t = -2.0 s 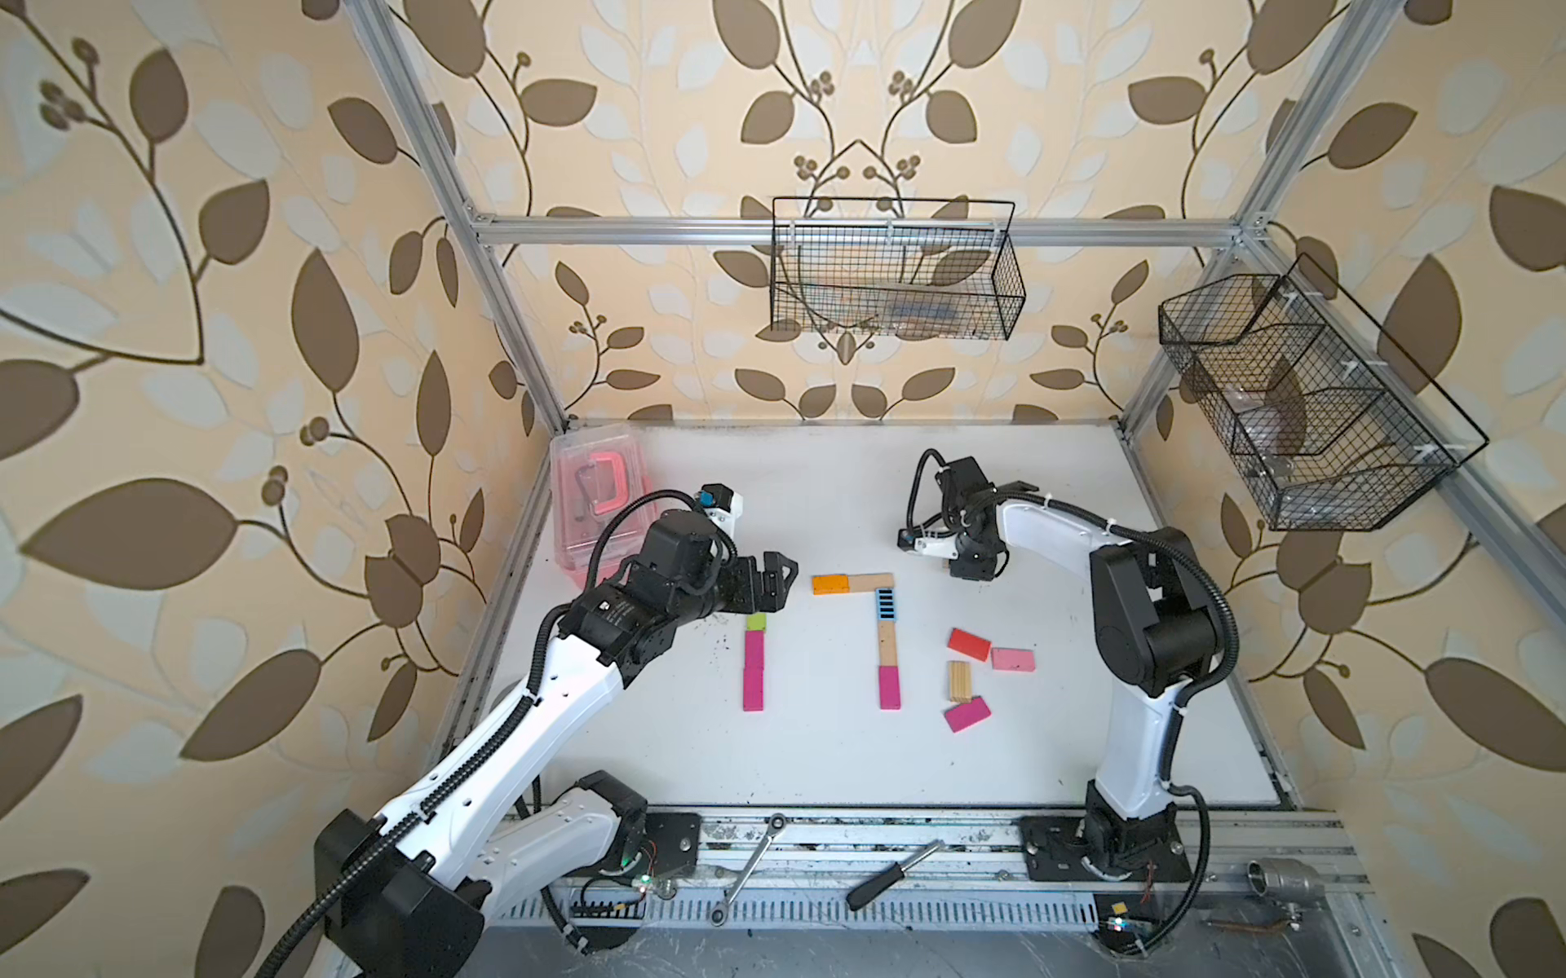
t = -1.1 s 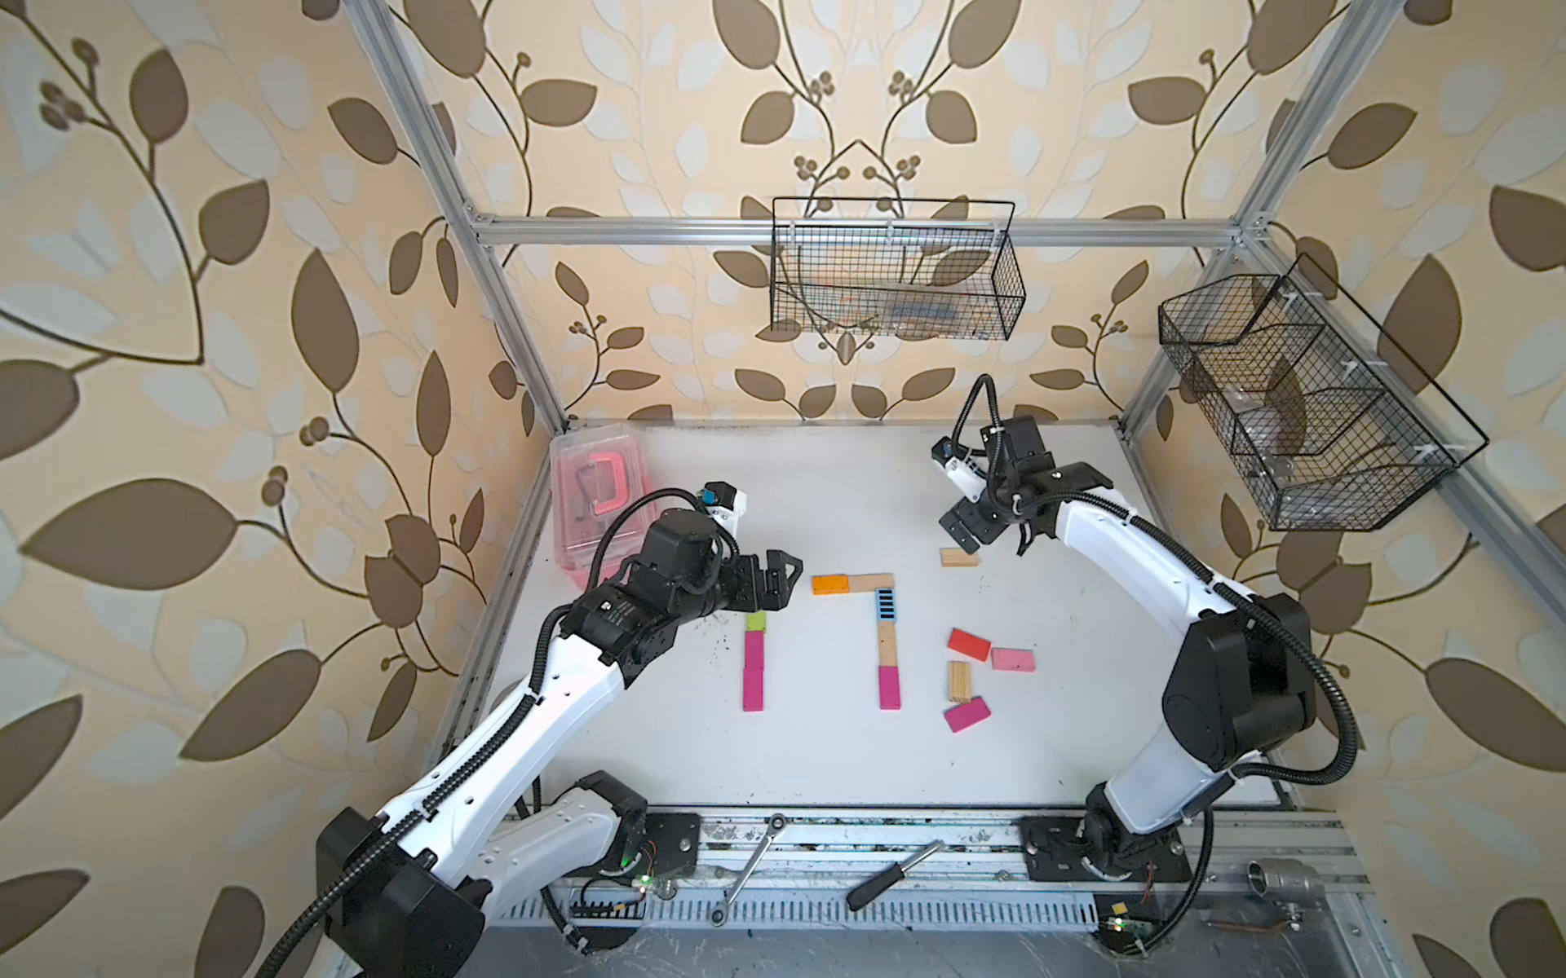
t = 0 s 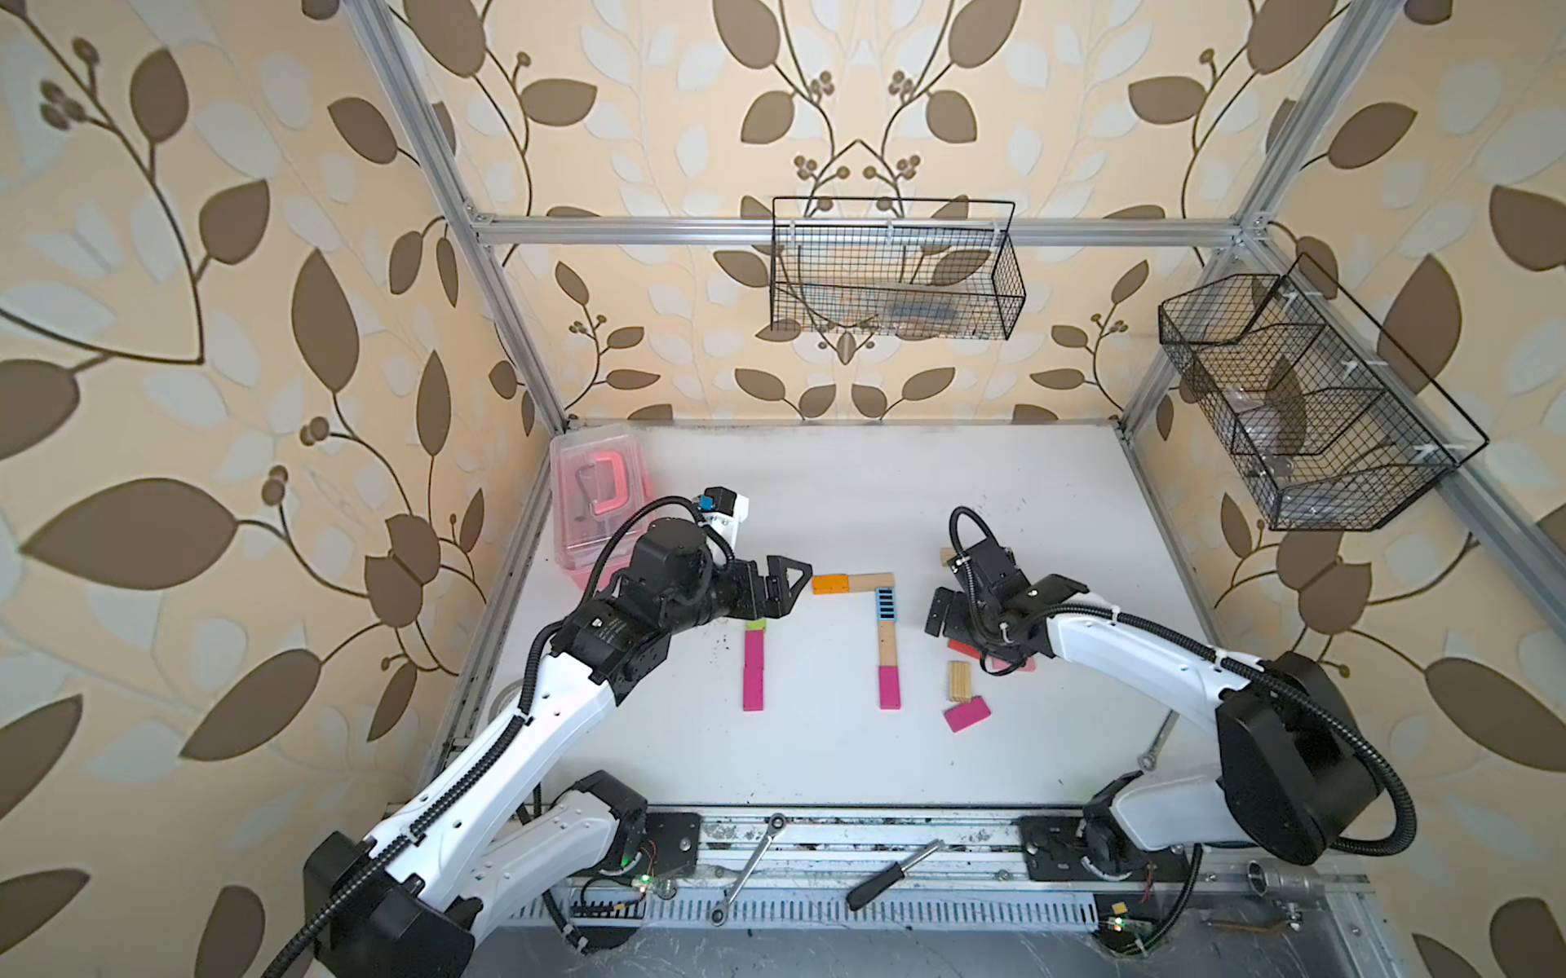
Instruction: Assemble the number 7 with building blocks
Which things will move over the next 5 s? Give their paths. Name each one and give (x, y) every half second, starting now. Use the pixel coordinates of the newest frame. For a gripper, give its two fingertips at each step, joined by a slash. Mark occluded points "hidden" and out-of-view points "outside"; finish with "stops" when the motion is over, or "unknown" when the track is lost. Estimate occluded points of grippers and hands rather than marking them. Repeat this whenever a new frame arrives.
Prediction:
red block: (969, 645) (969, 648) hidden hidden (1002, 552) stops
robot's left gripper: (756, 568)/(809, 570) (754, 566)/(807, 569) (752, 565)/(805, 567) (751, 565)/(805, 567) (766, 571)/(819, 570) (803, 564)/(855, 562) (836, 563)/(886, 562) stops
robot's right gripper: (933, 621)/(991, 642) (949, 627)/(996, 648) (942, 637)/(980, 649) (966, 576)/(1001, 583) (985, 548)/(1019, 549) (985, 553)/(1021, 554) (975, 545)/(1012, 550) (969, 542)/(1006, 550) (963, 514)/(983, 516) (958, 528)/(965, 528) (961, 540)/(965, 541)

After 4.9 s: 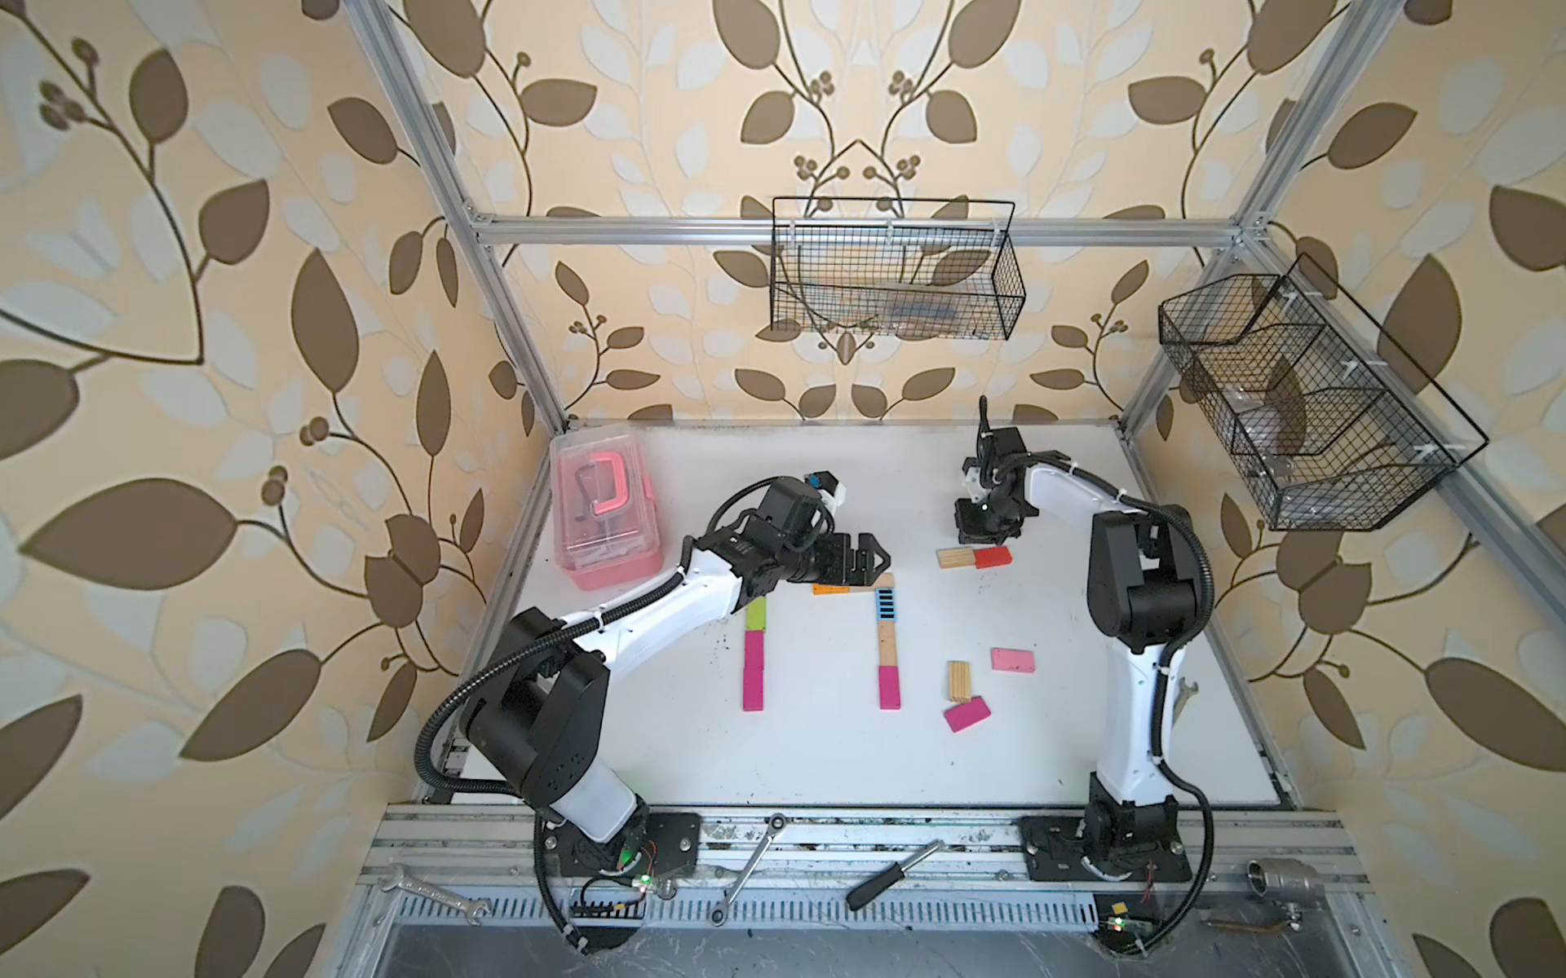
light pink block: (1013, 658) (1013, 658) (1013, 658) (1013, 658) (1013, 658) (1013, 658) (1013, 658) (1013, 658) (1013, 665) (1004, 690) (1006, 699)
robot's right gripper: (960, 539)/(965, 539) (963, 547)/(967, 547) (987, 539)/(991, 539) (1007, 545)/(1012, 545) (1004, 547)/(1008, 548) (1001, 547)/(1005, 548) (1007, 549)/(1018, 550) (967, 620)/(1006, 620) (972, 645)/(1014, 649) (959, 673)/(1002, 673) (975, 691)/(1019, 697)

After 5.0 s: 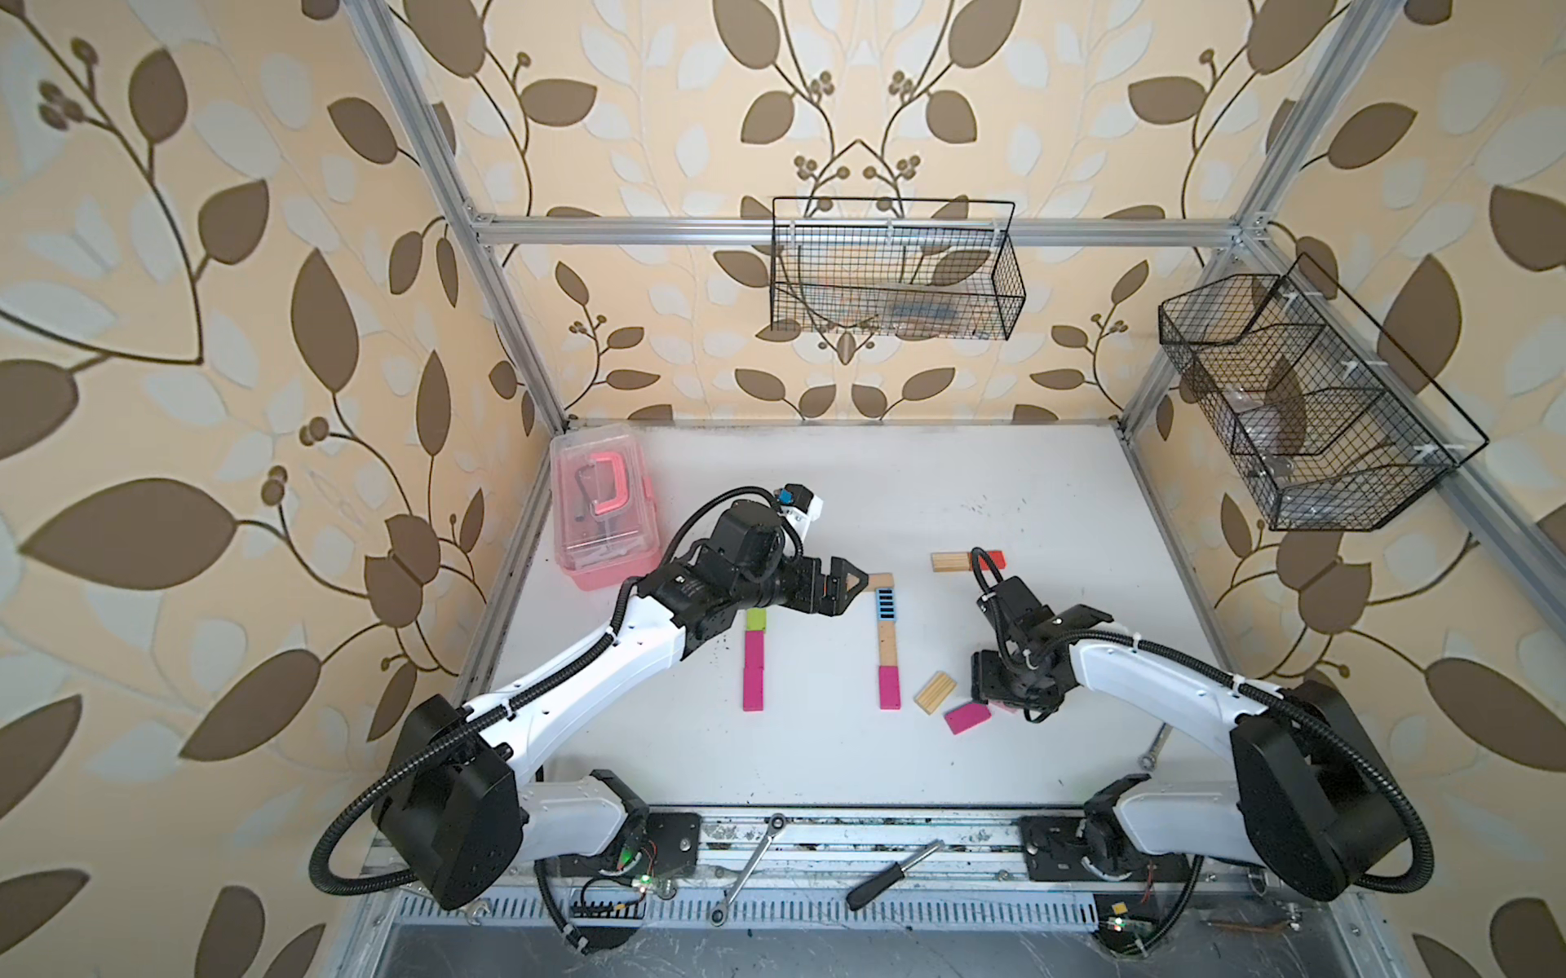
light pink block: (1006, 699) hidden (1023, 654) (1012, 650) (1008, 648) (1011, 622) (1007, 597) stops
robot's right gripper: (975, 694)/(1017, 700) (967, 699)/(1005, 702) (1001, 641)/(1039, 657) (993, 629)/(1034, 643) (997, 644)/(1019, 648) (1003, 610)/(1018, 611) (998, 598)/(1012, 598) (995, 590)/(1009, 589) (985, 586)/(1019, 585) (1013, 624)/(1021, 625) (1007, 619)/(1010, 620)

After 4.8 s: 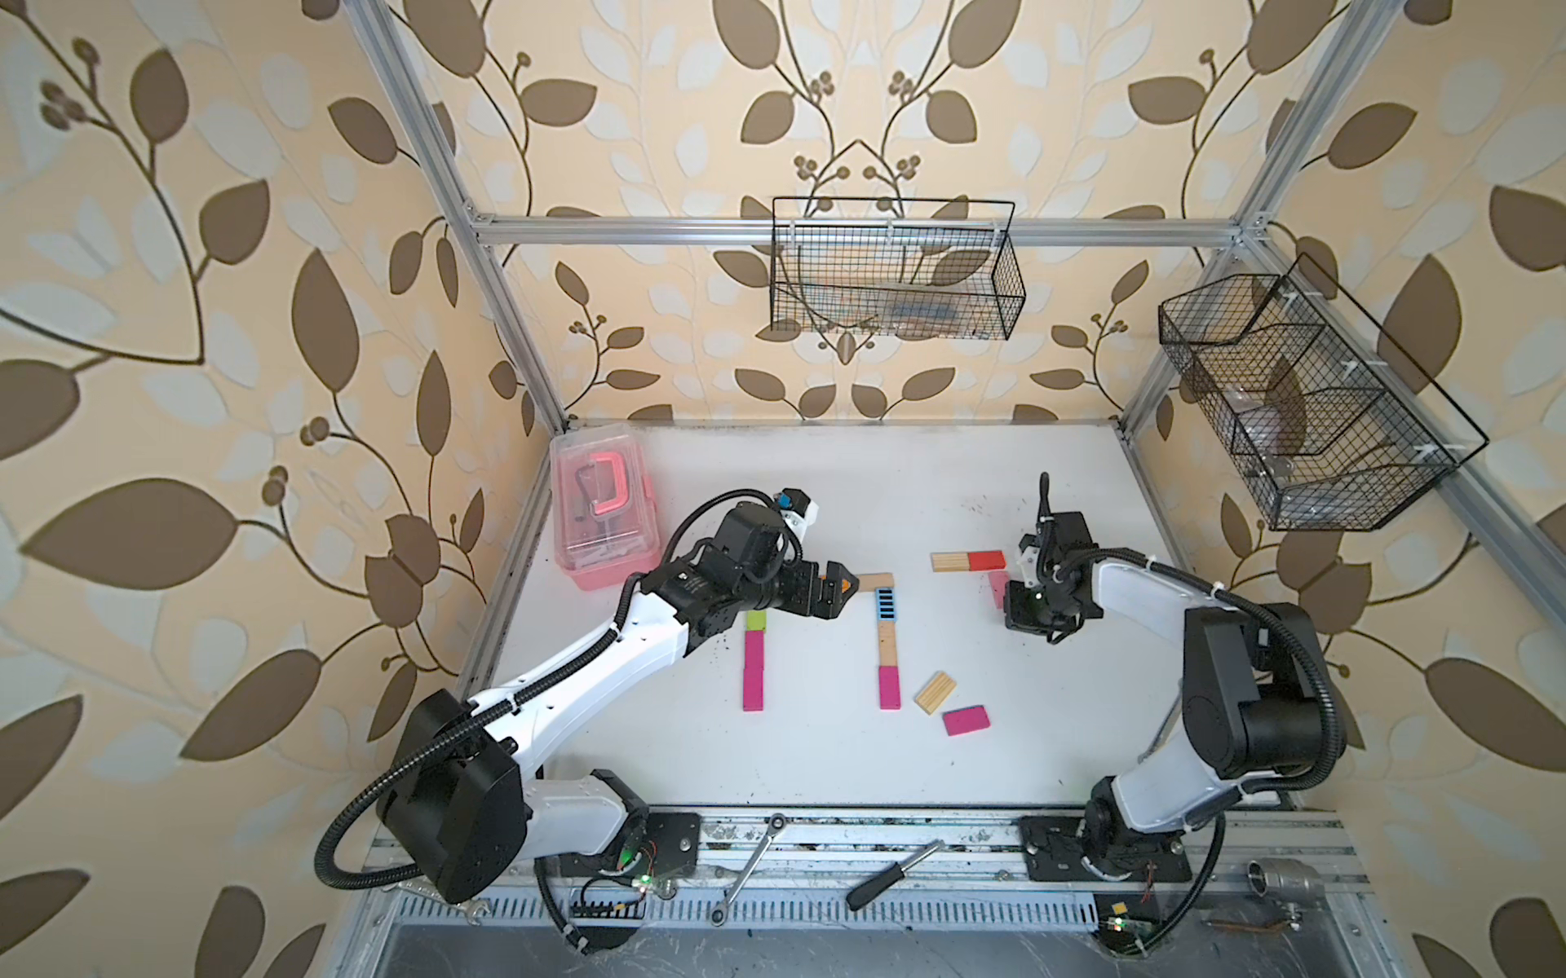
magenta block: (967, 719) (967, 719) (967, 719) (967, 719) (967, 719) hidden hidden (1042, 648) (1023, 636) (1017, 647) hidden
robot's right gripper: (1007, 622)/(1011, 623) (1004, 611)/(1007, 611) (997, 607)/(1005, 608) (936, 677)/(971, 673) (932, 707)/(982, 700) (941, 725)/(985, 719) (981, 668)/(1016, 677) (1022, 635)/(1051, 655) (1010, 608)/(1059, 637) (974, 607)/(1023, 622) (975, 647)/(1023, 660)

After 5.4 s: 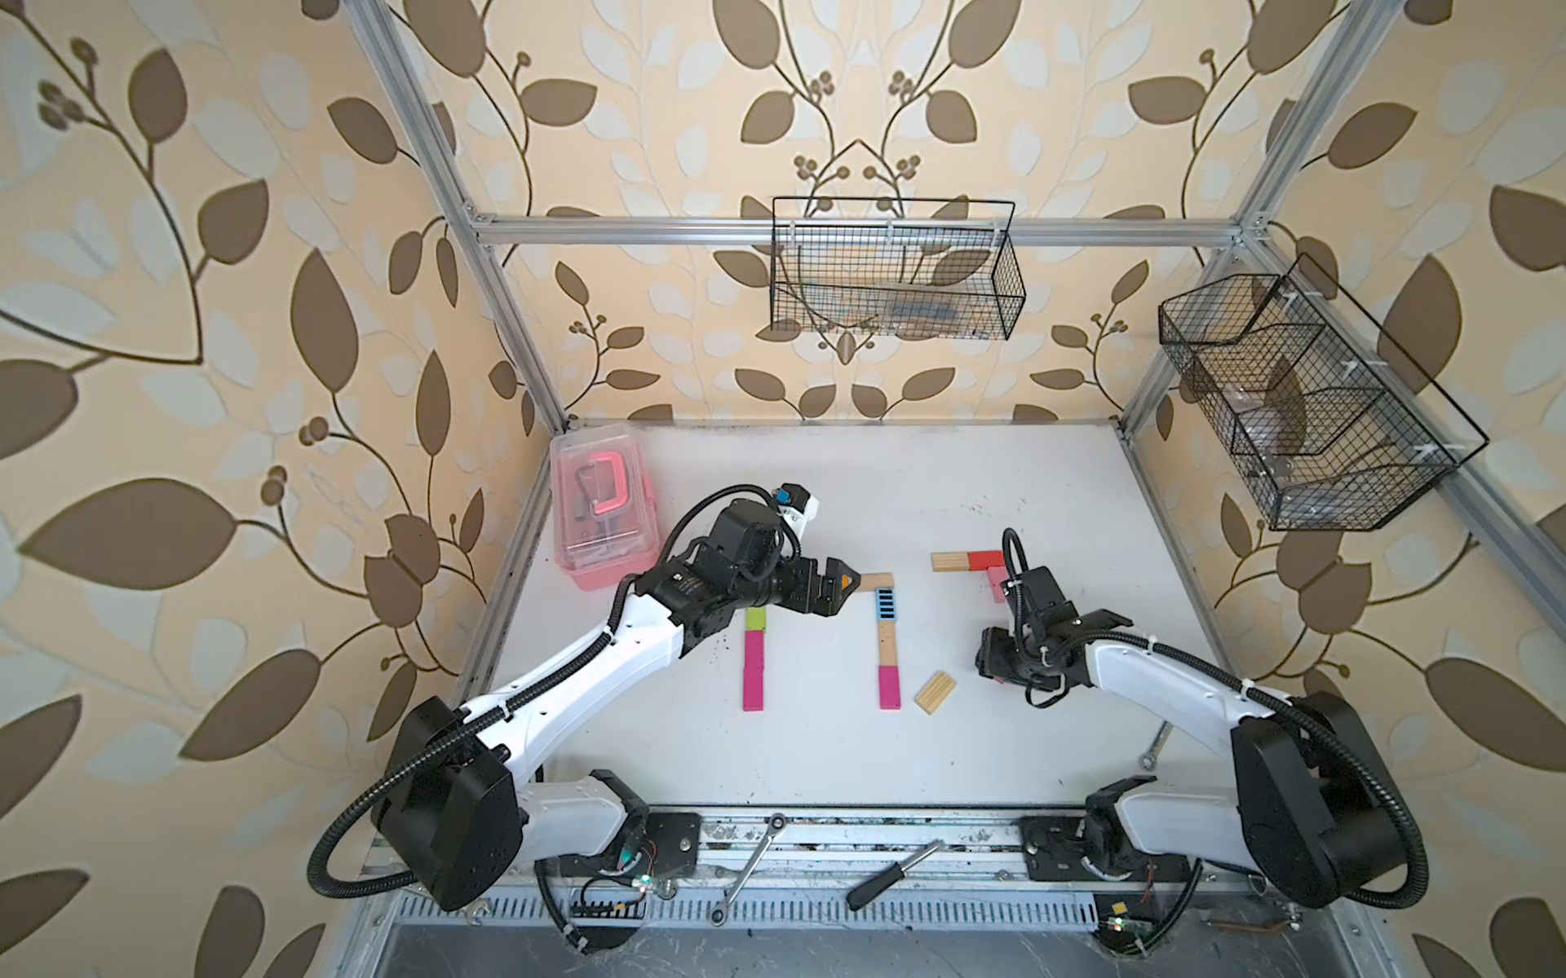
magenta block: hidden (1013, 663) (1013, 643) (1008, 628) stops
robot's right gripper: (978, 663)/(1013, 671) (1001, 653)/(1022, 659) (1002, 636)/(1017, 638) stops

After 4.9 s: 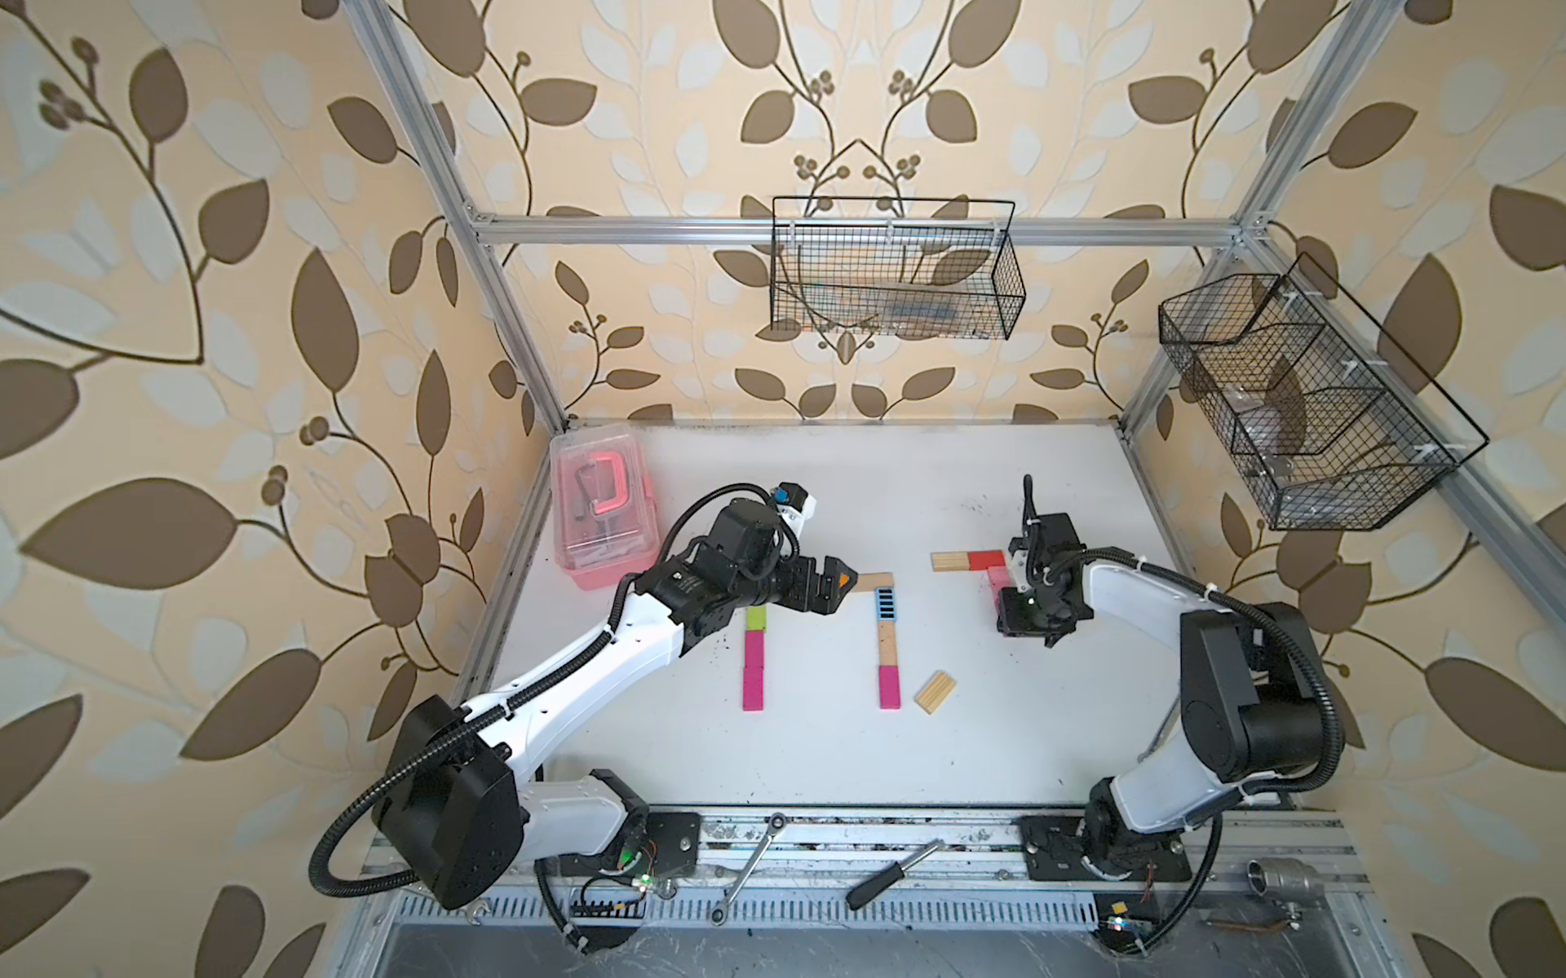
natural wood block: (935, 692) (935, 692) (935, 692) (935, 692) (954, 689) hidden (1008, 663) stops
robot's left gripper: (800, 565)/(855, 578) (799, 564)/(853, 577) (799, 563)/(853, 576) (799, 561)/(854, 574) (801, 558)/(855, 571) (798, 564)/(852, 577) (799, 564)/(853, 577) (800, 565)/(853, 578) (817, 574)/(868, 585) (909, 617)/(955, 630) (949, 619)/(973, 625)
robot's right gripper: (998, 628)/(1021, 628) (979, 616)/(1020, 614) (914, 662)/(960, 657) (913, 688)/(961, 685) (936, 697)/(964, 696) (963, 660)/(982, 660) (1008, 649)/(1029, 653) (996, 657)/(1020, 661) (1003, 604)/(1051, 613) (1049, 589)/(1106, 615) (1038, 593)/(1087, 620)

